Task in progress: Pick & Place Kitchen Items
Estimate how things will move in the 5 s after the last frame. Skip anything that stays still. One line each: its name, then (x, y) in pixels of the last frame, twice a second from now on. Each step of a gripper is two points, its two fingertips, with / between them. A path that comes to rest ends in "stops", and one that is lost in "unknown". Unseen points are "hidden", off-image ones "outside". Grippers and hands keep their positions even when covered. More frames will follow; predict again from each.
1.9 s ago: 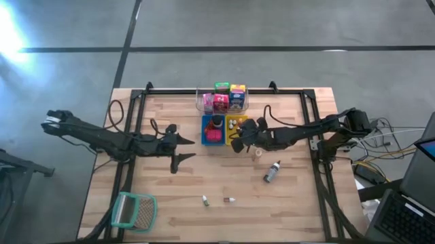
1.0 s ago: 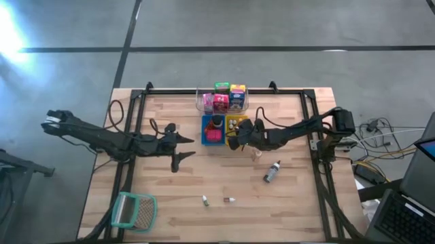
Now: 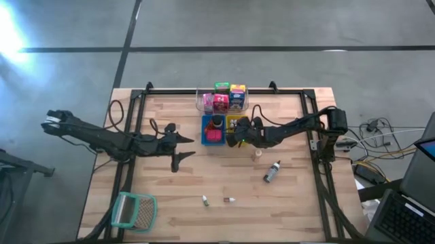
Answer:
robot's left gripper: (194, 140)/(196, 151) (194, 140)/(196, 151) (193, 143)/(194, 154) (190, 163)/(187, 173) (193, 187)/(189, 197) (196, 192)/(193, 203) (219, 193)/(216, 205) (226, 195)/(225, 206) (225, 192)/(226, 203) (226, 195)/(226, 206) (226, 197)/(226, 204)
robot's right gripper: (234, 126)/(236, 125) (232, 126)/(236, 123) (228, 123)/(231, 120) (231, 155)/(234, 149) (234, 157)/(236, 153) (237, 185)/(238, 180) (252, 193)/(254, 187) (259, 192)/(260, 188) (260, 190)/(262, 185) (260, 186)/(263, 180) (261, 184)/(263, 181)

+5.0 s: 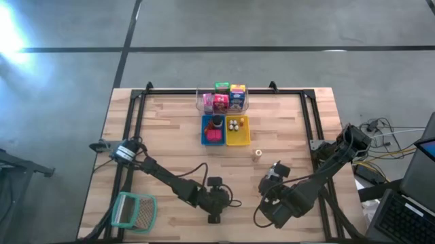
robot's left gripper: (226, 197)/(226, 204) (227, 198)/(227, 204) (226, 194)/(226, 200) (226, 195)/(226, 199) (227, 193)/(228, 198) (216, 176)/(216, 181) (208, 176)/(207, 180) (213, 171)/(212, 176) (219, 172)/(218, 177) stops
robot's right gripper: (261, 184)/(263, 181) (261, 184)/(263, 180) (260, 184)/(261, 181) (260, 184)/(261, 181) (258, 186)/(260, 181) (241, 185)/(243, 182) (221, 179)/(223, 173) (217, 176)/(219, 168) (219, 177)/(220, 170) stops

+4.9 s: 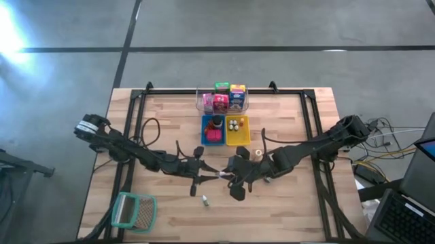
robot's left gripper: (219, 171)/(219, 176) (219, 171)/(219, 176) (219, 171)/(219, 176) (219, 171)/(219, 176) (219, 171)/(219, 176) (219, 171)/(219, 176) (212, 161)/(211, 174) (201, 151)/(202, 164) stops
robot's right gripper: (222, 177)/(222, 173) (221, 176)/(221, 173) (220, 177)/(221, 172) (221, 176)/(221, 173) (221, 177)/(222, 172) (221, 176)/(222, 173) (222, 170)/(223, 167) (231, 137)/(233, 135) stops

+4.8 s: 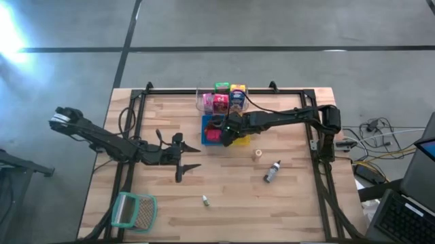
robot's left gripper: (200, 151)/(201, 164) (200, 151)/(201, 164) (200, 151)/(201, 164) (200, 151)/(201, 164) (199, 155)/(199, 168) (194, 182)/(187, 193) (203, 196)/(195, 207) (204, 196)/(194, 205) (202, 197)/(193, 206) (201, 197)/(191, 205) (205, 194)/(197, 201)
robot's right gripper: (231, 134)/(233, 132) (230, 136)/(232, 134) (229, 136)/(233, 133) (231, 133)/(236, 130) (226, 134)/(230, 130) (237, 135)/(241, 131) (237, 135)/(242, 130) (238, 136)/(241, 133) (238, 137)/(241, 134) (237, 138)/(242, 134) (239, 142)/(242, 138)

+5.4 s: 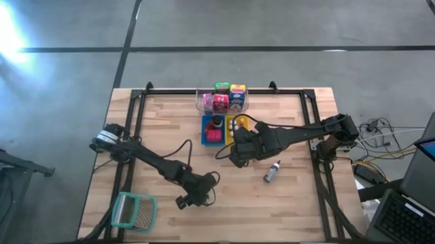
small green bottle with white cap: (205, 201) (205, 201) (205, 201) (205, 202) (205, 202) (205, 202) (205, 203) hidden hidden (186, 163) (205, 144)
robot's left gripper: (209, 198)/(200, 205) (208, 195)/(202, 202) (203, 192)/(199, 200) (204, 195)/(200, 203) (202, 195)/(199, 203) (204, 199)/(201, 203) (204, 198)/(201, 202) (213, 164)/(211, 167) (192, 152)/(192, 157) (185, 161)/(185, 165) (208, 152)/(208, 153)
robot's right gripper: (241, 143)/(243, 139) (241, 143)/(245, 139) (241, 142)/(245, 139) (242, 142)/(244, 139) (242, 142)/(244, 139) (242, 141)/(244, 139) (249, 139)/(251, 136) (263, 132)/(266, 130) (263, 129)/(265, 127) (238, 139)/(240, 134) (245, 146)/(247, 142)

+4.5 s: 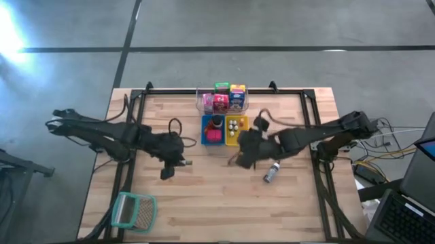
small green bottle with white cap: (186, 163) (205, 144) (223, 125) hidden hidden hidden hidden hidden hidden hidden hidden
robot's left gripper: (185, 161)/(185, 165) (208, 152)/(208, 153) (222, 125)/(222, 128) (223, 113)/(222, 117) (233, 127)/(230, 129) (237, 126)/(233, 127) (233, 129)/(229, 130) (232, 130)/(228, 131) (232, 129)/(228, 130) (229, 131)/(225, 131) (232, 134)/(228, 134)
robot's right gripper: (238, 139)/(240, 134) (245, 146)/(247, 142) (275, 125)/(279, 120) (289, 117)/(292, 114) (292, 117)/(296, 113) (295, 117)/(299, 113) (297, 115)/(300, 113) (296, 116)/(299, 112) (295, 116)/(298, 113) (295, 113)/(298, 110) (295, 112)/(298, 109)

